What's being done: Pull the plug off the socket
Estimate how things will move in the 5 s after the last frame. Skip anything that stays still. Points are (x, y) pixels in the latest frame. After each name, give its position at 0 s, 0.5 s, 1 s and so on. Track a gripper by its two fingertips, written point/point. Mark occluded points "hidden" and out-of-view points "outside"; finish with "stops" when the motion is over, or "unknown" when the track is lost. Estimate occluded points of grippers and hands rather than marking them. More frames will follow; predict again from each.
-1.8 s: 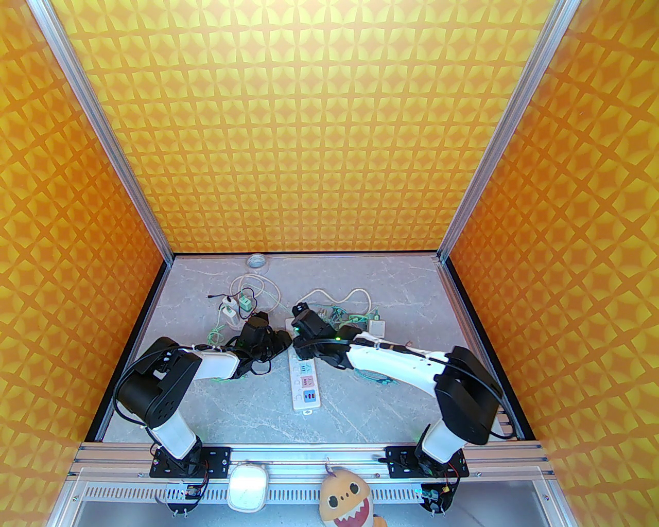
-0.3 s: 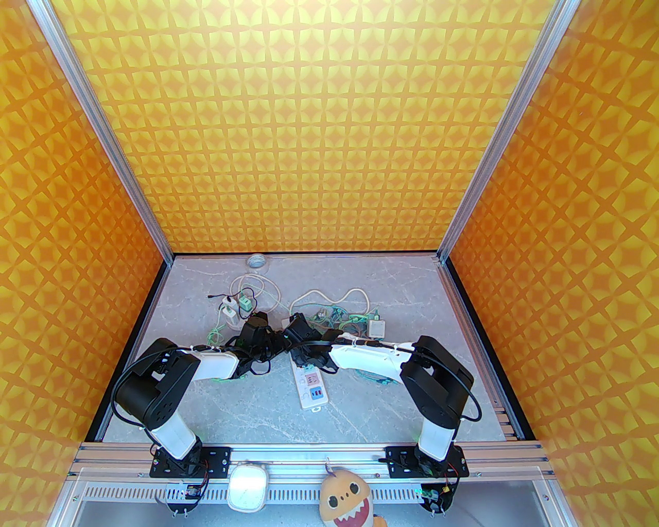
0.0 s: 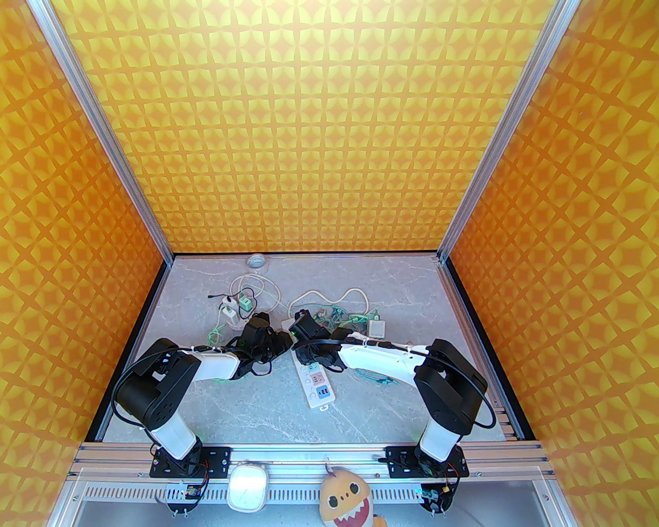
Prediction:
white power strip: (308, 362) (308, 362) (308, 362) (308, 362) (308, 362) (308, 362) (308, 362) (306, 363) (305, 364) (298, 364) (290, 364)
left gripper: (288, 332)/(292, 343) (288, 332)/(292, 343) (283, 327)/(288, 340) (279, 327)/(284, 340) (275, 326)/(280, 340) (284, 329)/(289, 343) (292, 331)/(296, 346) (298, 332)/(300, 346) (303, 333)/(304, 346) (301, 333)/(302, 346) (295, 333)/(296, 346)
right gripper: (301, 359)/(298, 347) (299, 359)/(295, 347) (336, 340)/(333, 323) (358, 348)/(356, 331) (380, 356)/(380, 339) (370, 349)/(371, 331) (360, 345)/(362, 327) (346, 352)/(347, 334) (332, 359)/(333, 341) (321, 365)/(322, 347) (312, 363)/(313, 347)

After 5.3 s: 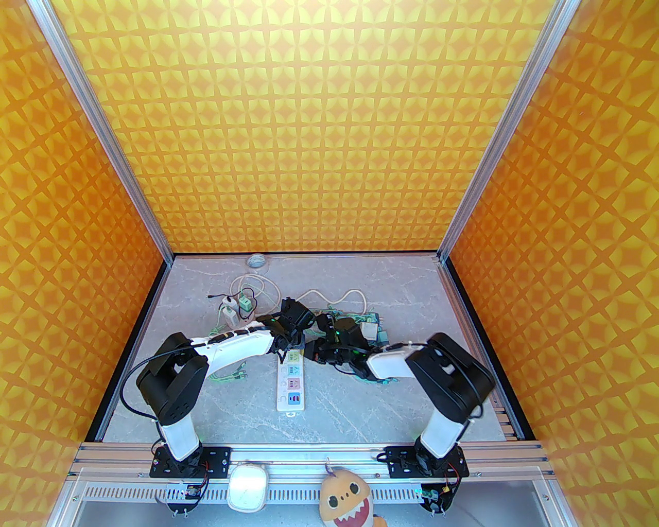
left gripper: (295, 333)/(297, 346) (293, 333)/(295, 346) (293, 333)/(295, 345) (299, 332)/(300, 344) (305, 331)/(305, 344) (325, 344)/(324, 356) (346, 356)/(344, 368) (352, 361)/(350, 374) (353, 360)/(351, 375) (343, 351)/(342, 369) (304, 332)/(304, 351)
right gripper: (305, 357)/(306, 344) (300, 354)/(302, 343) (299, 354)/(301, 343) (309, 350)/(310, 336) (319, 346)/(320, 328) (342, 351)/(344, 333) (364, 357)/(367, 337) (367, 359)/(371, 339) (364, 361)/(367, 342) (354, 362)/(356, 342) (329, 356)/(330, 337)

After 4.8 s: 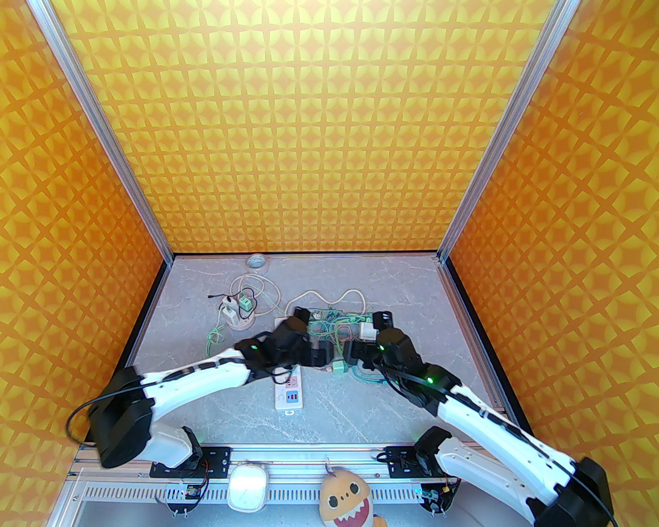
white power strip: (288, 363) (288, 363) (288, 363) (288, 364) (290, 369) (299, 384) (305, 393) (314, 380) (325, 361) (334, 346) (335, 344)
round pink socket: (240, 318) (240, 318) (240, 318) (240, 319) (242, 324) (245, 336) (248, 342) (247, 341) (246, 338) (247, 337) (255, 345)
green plug with pink cable: (339, 366) (339, 366) (339, 366) (339, 366) (339, 366) (339, 366) hidden hidden hidden (366, 361) hidden
left gripper: (333, 344)/(332, 363) (262, 315)/(264, 332) (249, 303)/(251, 319) (239, 298)/(241, 312) (233, 307)/(236, 320) (236, 320)/(239, 332) (239, 325)/(242, 338) (239, 324)/(242, 337) (238, 321)/(241, 334) (238, 321)/(241, 333) (246, 329)/(249, 341)
right gripper: (344, 361)/(346, 342) (307, 349)/(307, 330) (301, 350)/(300, 332) (298, 350)/(297, 332) (298, 350)/(296, 333) (297, 356)/(295, 337) (294, 375)/(290, 357) (301, 371)/(297, 353) (310, 360)/(306, 342) (316, 352)/(312, 335) (303, 357)/(299, 340)

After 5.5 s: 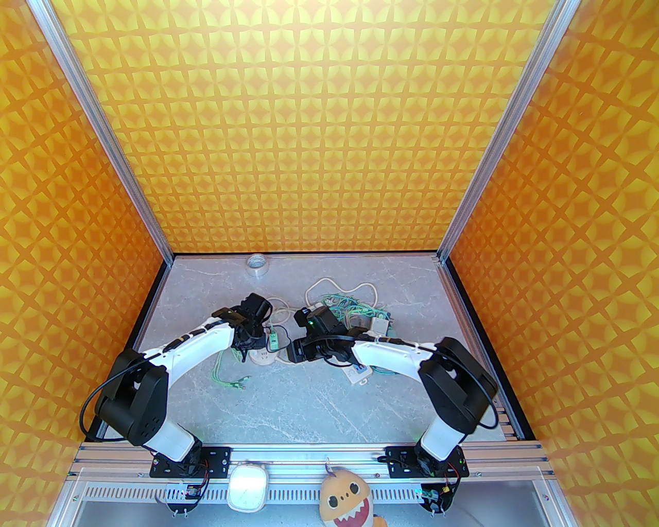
left gripper: (253, 337)/(256, 349) (255, 340)/(258, 352) (255, 340)/(258, 352) (255, 340)/(258, 352) (255, 340)/(258, 352) (258, 340)/(259, 353) (254, 341)/(256, 353) (250, 342)/(253, 354) (253, 342)/(255, 355) (250, 340)/(253, 352) (238, 333)/(241, 345)
right gripper: (290, 361)/(287, 345) (280, 356)/(279, 340) (274, 354)/(274, 338) (272, 352)/(272, 337) (272, 352)/(272, 337) (272, 352)/(272, 337) (269, 351)/(269, 336) stops

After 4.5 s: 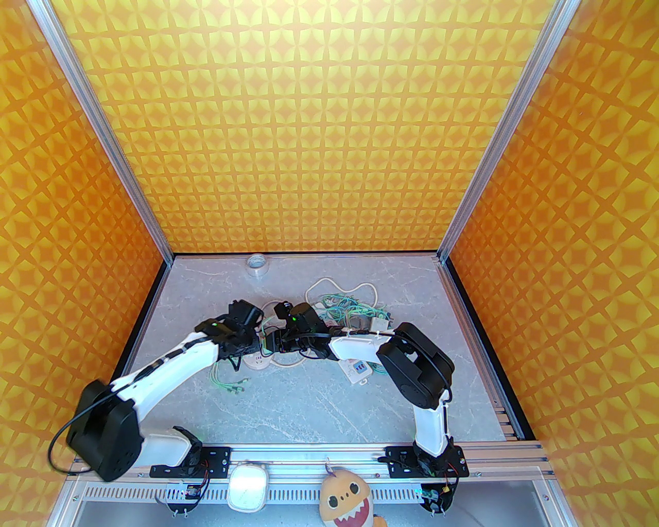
left gripper: (250, 340)/(253, 352) (238, 333)/(241, 345) (233, 327)/(236, 340) (233, 321)/(237, 337) (233, 315)/(238, 333) (233, 324)/(240, 341) (234, 342)/(241, 358) (235, 347)/(242, 362) (240, 349)/(245, 362) (249, 351)/(254, 363) (257, 355)/(262, 366)
right gripper: (266, 351)/(266, 336) (266, 351)/(266, 336) (267, 354)/(266, 338) (269, 358)/(267, 343) (271, 363)/(268, 347) (269, 364)/(265, 349) (264, 363)/(260, 349) (264, 364)/(259, 351) (267, 366)/(262, 353) stops

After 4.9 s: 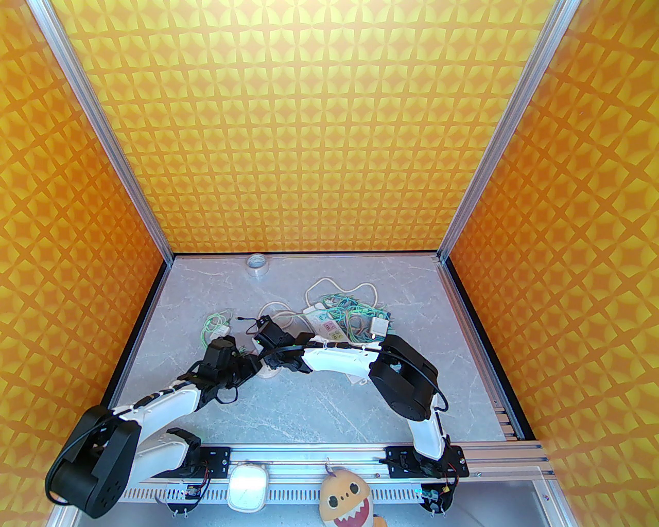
round pink socket: (267, 363) (270, 361) (272, 359) (273, 358) (274, 358) (275, 358) (273, 363) (277, 360) stops
left gripper: (256, 355)/(262, 366) (259, 353)/(264, 364) (261, 351)/(265, 363) (262, 350)/(266, 361) (263, 350)/(267, 361) (264, 350)/(268, 361) (264, 351)/(269, 364) stops
right gripper: (270, 366)/(265, 354) (274, 366)/(269, 353) (274, 365)/(269, 353) (279, 362)/(274, 350) (278, 363)/(273, 351) (277, 364)/(272, 351) (276, 366)/(271, 354) (279, 366)/(274, 353) stops

